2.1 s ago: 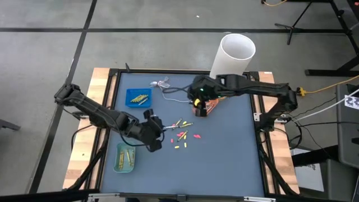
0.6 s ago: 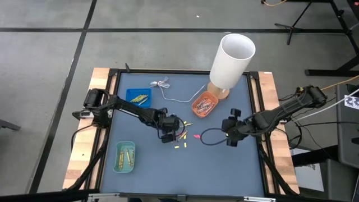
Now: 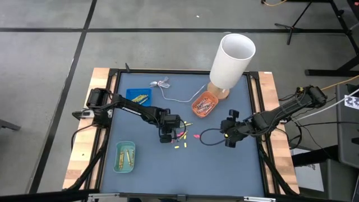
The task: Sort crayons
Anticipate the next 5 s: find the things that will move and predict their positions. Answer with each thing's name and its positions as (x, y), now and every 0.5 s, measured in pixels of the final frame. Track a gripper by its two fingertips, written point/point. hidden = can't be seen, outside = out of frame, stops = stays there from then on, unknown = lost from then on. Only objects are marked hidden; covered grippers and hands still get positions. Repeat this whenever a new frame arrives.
robot's left gripper: (171, 128)/(171, 130) (171, 129)/(171, 129) (177, 127)/(177, 127) (200, 110)/(200, 110) (203, 104)/(203, 104) (202, 102)/(203, 103) (201, 102)/(202, 105) (183, 112)/(184, 116) (174, 137)/(174, 142) stops
robot's right gripper: (220, 132)/(221, 125) (219, 132)/(220, 126) (218, 132)/(219, 126) (218, 132)/(219, 126) (217, 132)/(218, 125) (214, 133)/(215, 126) (211, 132)/(211, 126) (201, 128)/(202, 121) (190, 125)/(191, 119) stops

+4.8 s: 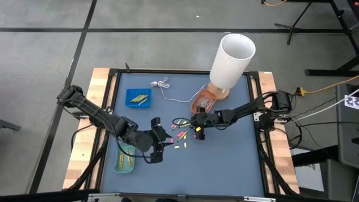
orange basket: (204, 102) (199, 100) (199, 100) (197, 100) stops
gray crayon: (203, 103) (198, 103) (198, 103) (197, 103) stops
robot's left gripper: (173, 138)/(173, 143) (173, 138)/(173, 143) (173, 138)/(173, 143) (173, 138)/(173, 143) (173, 138)/(173, 143) (173, 138)/(173, 143) (173, 139)/(173, 144) (166, 134)/(166, 139) (161, 135)/(161, 140) stops
robot's right gripper: (190, 127)/(190, 122) (190, 127)/(190, 122) (190, 129)/(190, 124) (192, 129)/(192, 123) (192, 129)/(192, 123) (192, 128)/(192, 124) (192, 126)/(192, 126) (191, 125)/(191, 125) (188, 126)/(188, 126) (190, 132)/(189, 129) (190, 134)/(189, 130)

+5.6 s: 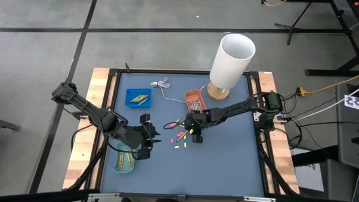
yellow crayon: (183, 127) (182, 128) (175, 121) (161, 106) (146, 96) (141, 96) stops
robot's left gripper: (161, 136)/(161, 141) (161, 136)/(161, 141) (161, 136)/(161, 141) (161, 136)/(161, 141) (161, 136)/(161, 141) (161, 136)/(161, 141) (161, 136)/(161, 141) (164, 134)/(164, 138) (170, 126)/(171, 130) (179, 120)/(180, 124) (179, 116)/(181, 119)
robot's right gripper: (190, 131)/(190, 127) (190, 129)/(190, 129) (182, 125)/(182, 124) (163, 103)/(163, 102) (151, 98)/(151, 97) (145, 96)/(145, 95) (146, 97)/(147, 92) (163, 90)/(164, 85) (190, 92)/(190, 86) (197, 114)/(196, 108) (198, 129)/(196, 125)

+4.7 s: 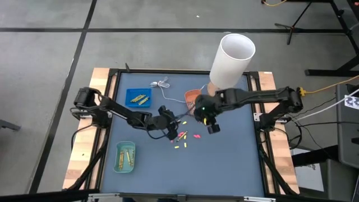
robot's left gripper: (180, 119)/(181, 122) (179, 116)/(181, 120) (179, 120)/(180, 123) (178, 121)/(180, 123) (179, 122)/(179, 122) (179, 120)/(179, 120) (168, 111)/(168, 112) (145, 99)/(145, 99) (143, 96)/(144, 98) stops
robot's right gripper: (201, 122)/(199, 117) (197, 133)/(196, 129) (196, 134)/(194, 130) (196, 134)/(194, 129) (194, 134)/(193, 129) (195, 134)/(193, 129) (194, 134)/(193, 129) (194, 134)/(192, 129) (193, 134)/(191, 129) (190, 135)/(188, 130) (188, 134)/(187, 129)

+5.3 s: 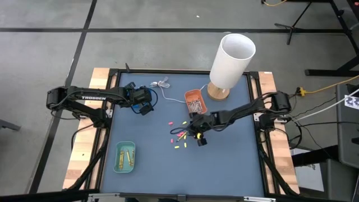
yellow crayon: (182, 136) (182, 136) (181, 137) (180, 136) (178, 133) (171, 127) (167, 125) stops
robot's left gripper: (144, 95)/(146, 98) (144, 95)/(146, 98) (144, 95)/(146, 98) (149, 96)/(150, 99) (162, 108)/(163, 111) (162, 123)/(162, 126) (164, 125)/(164, 129) (164, 125)/(164, 128) (164, 126)/(164, 126) stops
robot's right gripper: (188, 135)/(187, 131) (187, 136)/(185, 131) (187, 136)/(186, 133) (186, 135)/(186, 134) (185, 132)/(184, 131) (177, 126)/(176, 125) (170, 125)/(170, 124) (167, 124)/(167, 123) stops

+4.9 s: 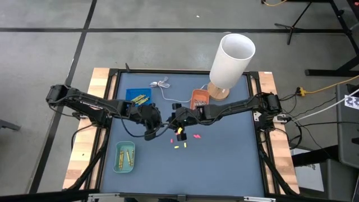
yellow crayon: (165, 124) hidden hidden hidden hidden hidden hidden hidden hidden hidden (139, 99)
robot's left gripper: (164, 125)/(164, 126) (162, 112)/(162, 112) (151, 100)/(151, 100) (139, 97)/(140, 97) (139, 96)/(139, 96) (138, 94)/(140, 97) (138, 94)/(140, 97) (140, 94)/(142, 96) (140, 94)/(142, 96) (145, 90)/(147, 92) (155, 85)/(156, 88)
robot's right gripper: (167, 126)/(167, 121) (180, 123)/(179, 118) (206, 116)/(206, 110) (218, 117)/(218, 111) (222, 121)/(222, 116) (230, 118)/(230, 112) (235, 114)/(234, 109) (228, 117)/(228, 112) stops

